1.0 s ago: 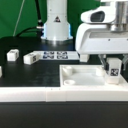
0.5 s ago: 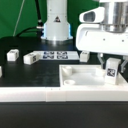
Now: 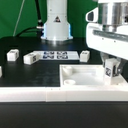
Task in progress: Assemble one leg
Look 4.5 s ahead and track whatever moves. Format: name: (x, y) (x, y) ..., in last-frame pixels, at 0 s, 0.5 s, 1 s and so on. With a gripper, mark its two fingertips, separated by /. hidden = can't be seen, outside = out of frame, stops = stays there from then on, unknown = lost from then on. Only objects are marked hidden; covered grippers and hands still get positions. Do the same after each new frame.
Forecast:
gripper: (109, 68)/(116, 71) (105, 67)/(123, 72) (103, 69)/outside (102, 70)/(126, 69) (108, 70)/(119, 69) (107, 70)/(118, 70) (108, 69)/(117, 71) (110, 68)/(115, 71) (112, 68)/(112, 71) (112, 67)/(112, 73)

